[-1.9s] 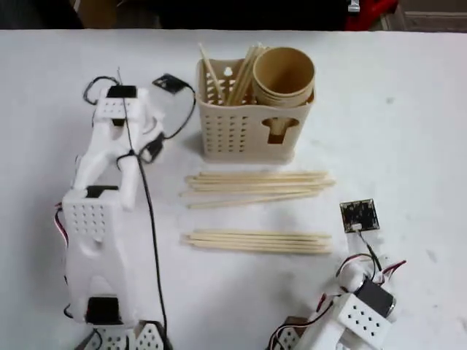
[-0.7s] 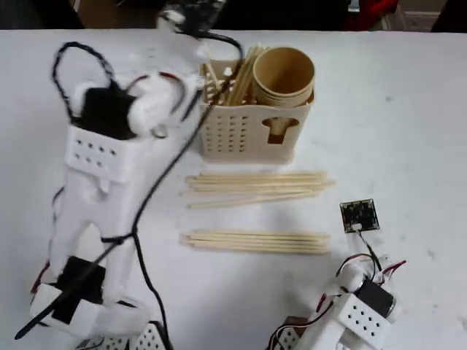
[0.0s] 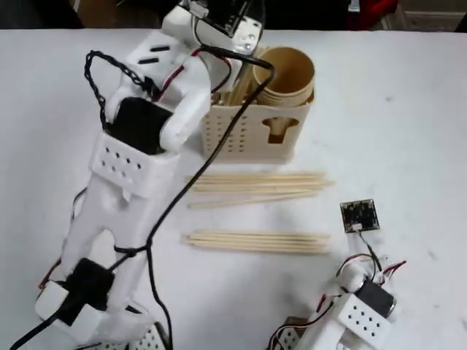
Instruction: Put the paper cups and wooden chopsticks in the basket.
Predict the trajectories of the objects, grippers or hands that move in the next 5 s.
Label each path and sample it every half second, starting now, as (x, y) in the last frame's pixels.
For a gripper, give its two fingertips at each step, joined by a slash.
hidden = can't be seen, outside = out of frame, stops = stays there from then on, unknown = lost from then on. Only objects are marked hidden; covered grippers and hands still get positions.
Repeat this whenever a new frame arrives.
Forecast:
wooden chopstick: (262, 233) (262, 233) (262, 233) (262, 233) (262, 233) (262, 233) (262, 233) (262, 233) (262, 233) (262, 233) (260, 222)
wooden chopstick: (252, 237) (252, 237) (252, 237) (252, 237) (252, 237) (252, 237) (252, 237) (252, 237) (252, 237) (252, 236) (252, 223)
wooden chopstick: (256, 241) (256, 241) (256, 241) (256, 241) (256, 241) (256, 241) (256, 241) (256, 241) (256, 240) (257, 239) (259, 227)
left gripper: (242, 61)/(217, 51) (236, 60)/(213, 52) (219, 87)/(199, 75) (231, 204)/(227, 182) (233, 214)/(231, 190) (231, 215)/(231, 193) (230, 203)/(230, 195) (211, 206)/(210, 192) (198, 213)/(197, 191) (209, 235)/(212, 200) (211, 221)/(213, 197)

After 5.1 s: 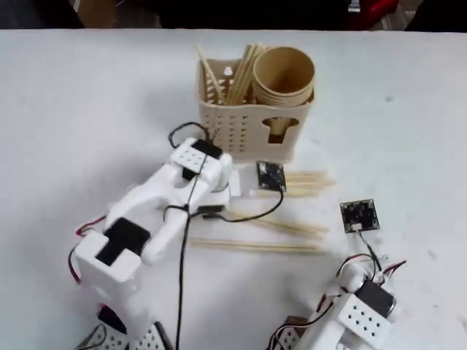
wooden chopstick: (259, 219) (259, 219) (259, 219) (259, 219) (258, 218) (254, 215) hidden hidden hidden hidden (221, 58)
left gripper: (211, 217)/(213, 196) (142, 206)/(134, 197) (87, 200)/(72, 199) (87, 207)/(72, 207) stops
right gripper: (346, 280)/(355, 279) (330, 264)/(340, 259) (302, 247)/(312, 236) (235, 228)/(243, 207) (226, 221)/(231, 203) (228, 208)/(232, 200) (222, 181)/(227, 174) (210, 114)/(216, 109) (198, 47)/(205, 43) (208, 16)/(216, 13) (215, 52)/(227, 49)

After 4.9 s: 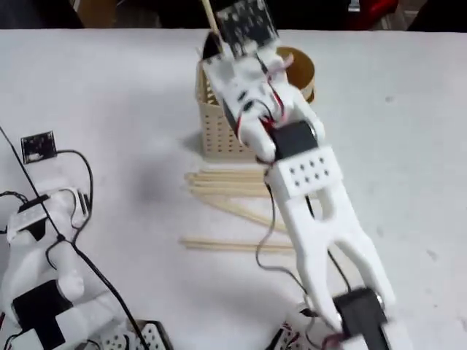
wooden chopstick: (223, 47) (212, 100) (212, 101) (212, 103) (212, 103) (212, 103) hidden hidden hidden hidden (212, 103)
wooden chopstick: (250, 214) (250, 214) (250, 214) (250, 214) (249, 214) hidden hidden (211, 47) (200, 50) (205, 71) (210, 93)
wooden chopstick: (256, 249) (256, 249) (256, 249) (256, 249) (256, 253) (255, 260) stops
right gripper: (211, 34)/(221, 31) (232, 127)/(252, 118) (225, 170)/(241, 156) (219, 213)/(229, 193) (221, 209)/(227, 199) (216, 175)/(223, 169) (205, 96)/(214, 91) (197, 23)/(206, 19) (189, 41)/(199, 36) (208, 122)/(218, 111) (226, 203)/(238, 187)

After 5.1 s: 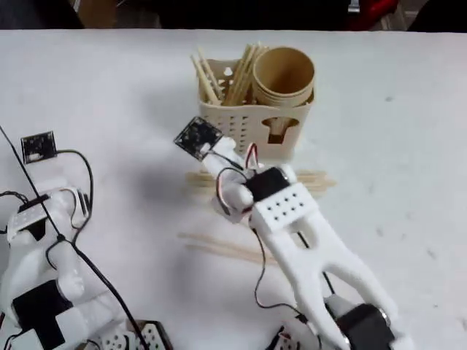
wooden chopstick: (255, 227) (254, 224) (252, 221) hidden hidden (209, 47) hidden (215, 93) stops
right gripper: (230, 219)/(242, 202) (227, 216)/(236, 203) (223, 213)/(230, 203) (227, 205)/(233, 198) (213, 120)/(222, 114) (192, 33)/(204, 29) (177, 24)/(191, 18) (205, 148)/(217, 131) (209, 246)/(217, 223) (209, 245)/(215, 228) (217, 230)/(222, 222)

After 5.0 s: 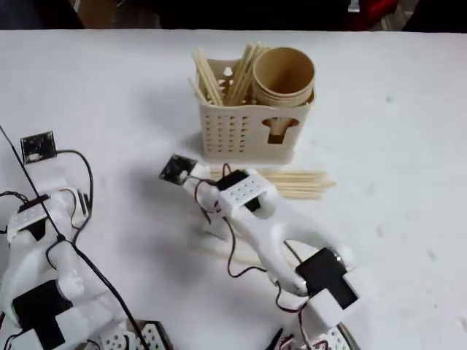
wooden chopstick: (248, 243) hidden hidden hidden (213, 45) (214, 45) hidden hidden hidden (217, 94) (217, 94)
wooden chopstick: (255, 264) (255, 264) (255, 264) (255, 264) (255, 264) (255, 264) (255, 264) (255, 264) (255, 264) (255, 262) (257, 254)
right gripper: (217, 230)/(222, 222) (228, 201)/(235, 195) (222, 150)/(230, 145) (211, 91)/(219, 86) (199, 32)/(209, 27) (199, 21)/(208, 17) (196, 29)/(218, 22) (228, 150)/(243, 134) (224, 226)/(233, 207) (217, 258)/(221, 243) (222, 240)/(226, 233)

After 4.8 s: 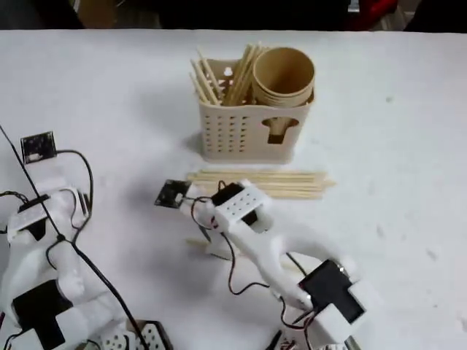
wooden chopstick: (255, 260) (261, 246) (254, 219) (246, 191) (221, 103) (212, 48) (221, 46) (220, 52) (218, 70) (216, 88) (215, 92)
right gripper: (217, 252)/(220, 244) (230, 221)/(235, 215) (231, 201)/(237, 195) (231, 181)/(239, 175) (209, 90)/(219, 86) (201, 28)/(211, 25) (208, 22)/(218, 18) (218, 44)/(230, 39) (256, 111)/(271, 106) (295, 178)/(311, 172) (304, 189)/(322, 185)

